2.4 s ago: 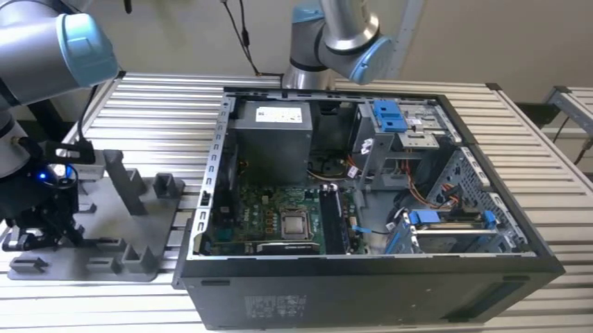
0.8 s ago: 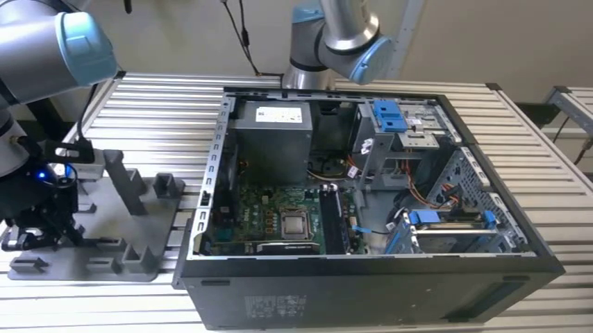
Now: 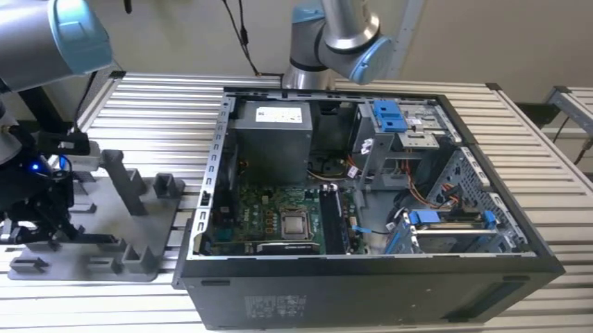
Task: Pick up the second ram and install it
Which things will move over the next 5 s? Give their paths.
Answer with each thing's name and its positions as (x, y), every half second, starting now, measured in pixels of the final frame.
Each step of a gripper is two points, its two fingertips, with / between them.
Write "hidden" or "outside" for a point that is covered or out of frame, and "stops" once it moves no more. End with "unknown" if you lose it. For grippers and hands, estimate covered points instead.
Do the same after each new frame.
blue RAM stick: (69, 238) (66, 235) (63, 233) (61, 230) (59, 228) (56, 226) (54, 224) (51, 222) (49, 219) (46, 215) (44, 212)
gripper: (72, 240)/(70, 242) (69, 237)/(67, 240) (66, 235)/(65, 237) (65, 233)/(63, 235) (63, 231)/(62, 233) (61, 229)/(60, 231) (59, 226)/(57, 229) (57, 224)/(55, 226) (54, 221)/(53, 224) (51, 218)/(50, 221) (48, 215)/(47, 218)

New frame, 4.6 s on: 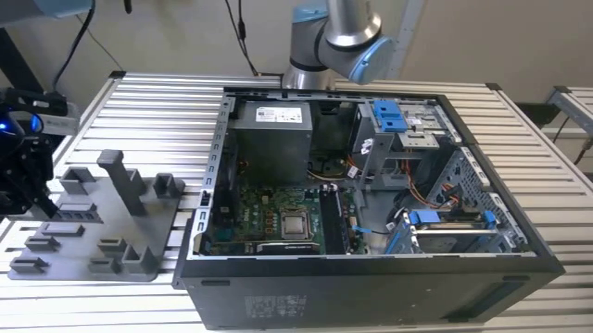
blue RAM stick: (45, 215) (43, 212) (41, 209) (38, 206) (35, 204) (32, 201) (29, 198) (27, 195) (24, 192) (21, 189) (18, 186)
gripper: (51, 218)/(49, 220) (48, 215)/(46, 217) (45, 212)/(44, 214) (42, 209)/(41, 211) (39, 206)/(38, 208) (36, 203)/(35, 205) (34, 200)/(32, 202) (31, 197)/(29, 199) (29, 194)/(27, 196) (26, 191)/(24, 194) (23, 188)/(21, 190)

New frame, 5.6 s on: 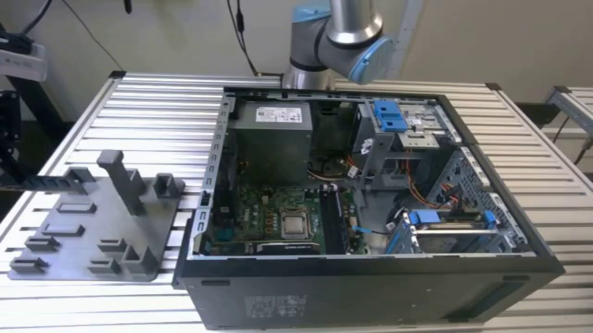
blue RAM stick: (15, 182) (12, 179) (9, 176) (6, 173) (4, 170) (2, 167) (1, 165) (0, 162) (0, 160) stops
gripper: (20, 185)/(18, 187) (17, 182)/(15, 184) (14, 178)/(12, 181) (11, 175)/(9, 177) (8, 172)/(5, 174) (5, 169)/(3, 171) (3, 166)/(0, 169) (1, 164)/outside outside outside outside

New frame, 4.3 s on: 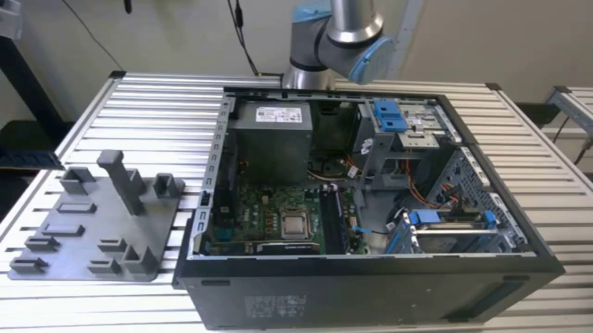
blue RAM stick: (0, 159) (0, 157) (0, 154) (0, 151) (0, 148) (0, 145) (0, 141) (0, 137) (0, 132) (0, 128) (0, 123)

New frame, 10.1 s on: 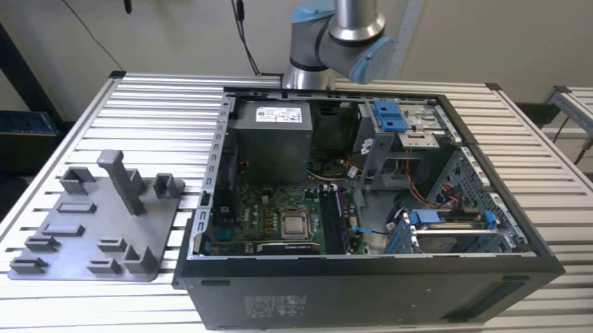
blue RAM stick: (0, 122) (0, 122) (0, 122) (0, 122) (0, 122) (0, 122) (2, 122) (8, 122) (16, 122) (25, 122) (34, 122)
gripper: outside outside outside (1, 123)/outside (1, 123)/outside (1, 123)/outside (5, 123)/(2, 125) (14, 123)/(12, 125) (23, 123)/(21, 125) (32, 123)/(30, 125) (41, 123)/(39, 125)

